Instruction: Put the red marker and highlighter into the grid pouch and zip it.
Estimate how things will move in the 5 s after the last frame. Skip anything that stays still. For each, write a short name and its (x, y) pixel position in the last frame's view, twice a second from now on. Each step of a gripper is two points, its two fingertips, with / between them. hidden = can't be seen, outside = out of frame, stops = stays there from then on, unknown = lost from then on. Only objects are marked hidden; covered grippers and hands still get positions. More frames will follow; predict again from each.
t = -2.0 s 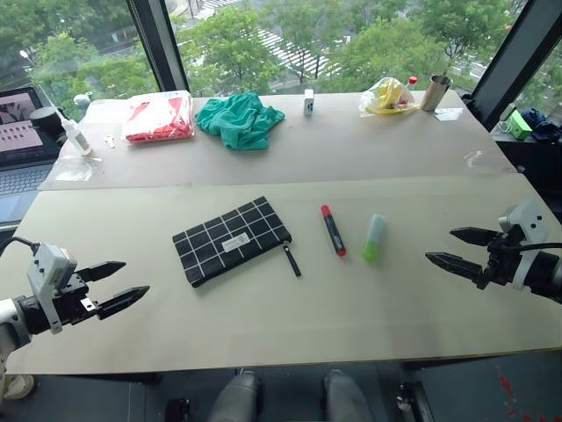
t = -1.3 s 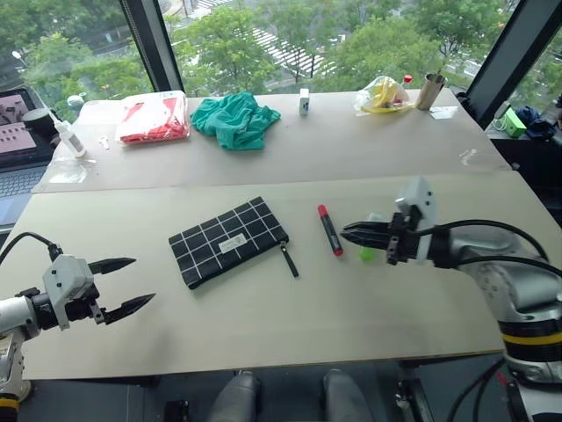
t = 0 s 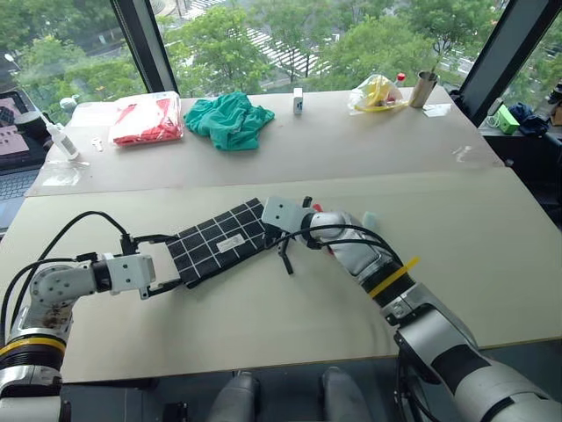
black grid pouch: (227, 243) (228, 244) (230, 247) (241, 237) (245, 236) (249, 236) (249, 236) (248, 236) (249, 236) (253, 235) (253, 232)
left gripper: (178, 237)/(190, 278) (198, 248)/(204, 273) (211, 266)/(213, 271) (216, 250)/(219, 254) (219, 250)/(221, 253) (225, 248)/(227, 251) (225, 248)/(227, 251) (224, 249)/(227, 252) (225, 245)/(227, 249) stops
right gripper: (264, 234)/(265, 241) (269, 224)/(265, 236) (275, 213)/(264, 230) (387, 194)/(363, 209) (313, 240)/(292, 255) (294, 242)/(279, 255) (284, 249)/(281, 254) (259, 252)/(256, 258) (232, 264)/(228, 270) (209, 263)/(205, 269) (301, 226)/(298, 244)

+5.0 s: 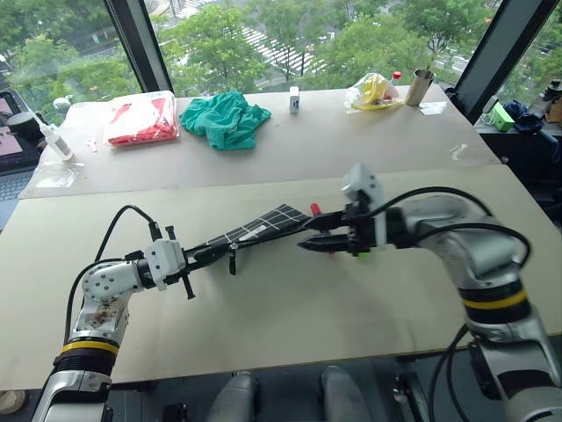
green highlighter: (364, 235) (365, 235) (364, 235) (361, 236) (364, 238) (369, 239) (371, 239) (371, 225) (353, 217) (325, 235) (320, 230)
right gripper: (301, 226)/(298, 244) (384, 187)/(364, 211) (362, 208)/(356, 232) (350, 215)/(352, 234) (342, 220)/(354, 235) (353, 210)/(346, 233) (364, 218)/(355, 237) (368, 221)/(361, 229) (352, 214)/(347, 226) (324, 225)/(321, 245) (321, 222)/(318, 240)

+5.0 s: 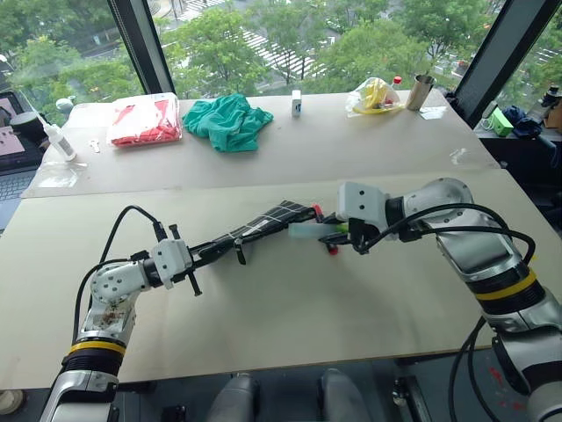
green highlighter: (320, 230) (324, 228) (284, 233) (308, 229) (293, 245) (307, 247) (320, 236) (312, 232) (291, 233) (270, 234) (267, 228)
left gripper: (232, 240)/(234, 244) (234, 244)/(236, 249) (234, 246)/(237, 251) (239, 247)/(241, 251) (239, 245)/(242, 249) (240, 244)/(242, 249) (240, 246)/(242, 250) (240, 246)/(243, 251) (241, 247)/(243, 251) (241, 247)/(244, 251) (234, 238)/(236, 243)
right gripper: (321, 222)/(318, 240) (324, 220)/(321, 236) (285, 225)/(284, 242) (309, 221)/(308, 236) (296, 236)/(294, 253) (309, 237)/(306, 256) (322, 226)/(319, 245) (317, 222)/(313, 243) (303, 222)/(298, 247) (289, 222)/(283, 251) (354, 197)/(336, 219)

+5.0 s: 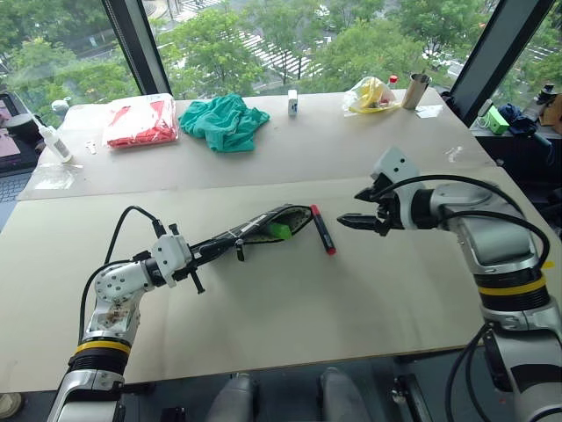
red marker: (323, 229) (328, 229) (323, 231) (321, 217) (297, 252) (301, 237) hidden hidden (279, 229) hidden hidden
green highlighter: (267, 228) (267, 227) (267, 226) (269, 226) (277, 228) (284, 228) hidden hidden (285, 221) hidden hidden
left gripper: (234, 238)/(236, 243) (234, 236)/(236, 241) (234, 236)/(236, 240) (234, 236)/(237, 241) (239, 242)/(241, 247) (241, 246)/(244, 251) (245, 258)/(247, 264) (246, 253)/(248, 258) (243, 238)/(246, 242) (242, 234)/(245, 239) (242, 232)/(244, 236)
right gripper: (354, 197)/(336, 219) (328, 216)/(322, 239) (327, 230)/(323, 236) (341, 216)/(337, 229) (312, 247)/(310, 260) (309, 233)/(307, 243) (260, 247)/(259, 257) (270, 230)/(270, 250) (319, 244)/(313, 264) (270, 244)/(258, 257) (251, 239)/(246, 246)

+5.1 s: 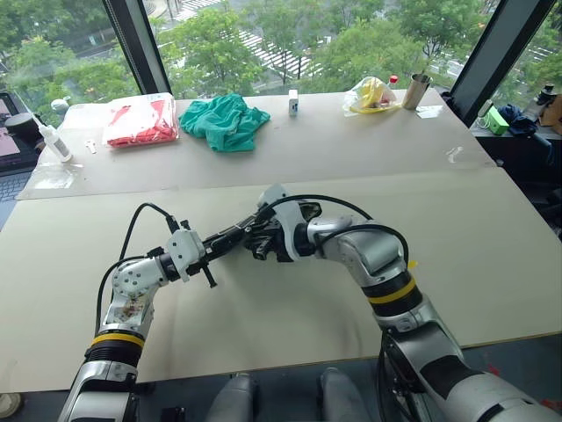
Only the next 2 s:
black grid pouch: (264, 225) (266, 228) (266, 229) (280, 246) (289, 258)
left gripper: (241, 231)/(244, 236) (244, 237)/(247, 241) (241, 238)/(243, 243) (255, 246)/(256, 252) (265, 251)/(264, 258)
right gripper: (248, 237)/(244, 244) (289, 239)/(285, 245) (344, 224)/(338, 236) (375, 229)/(366, 252) (399, 231)/(389, 256)

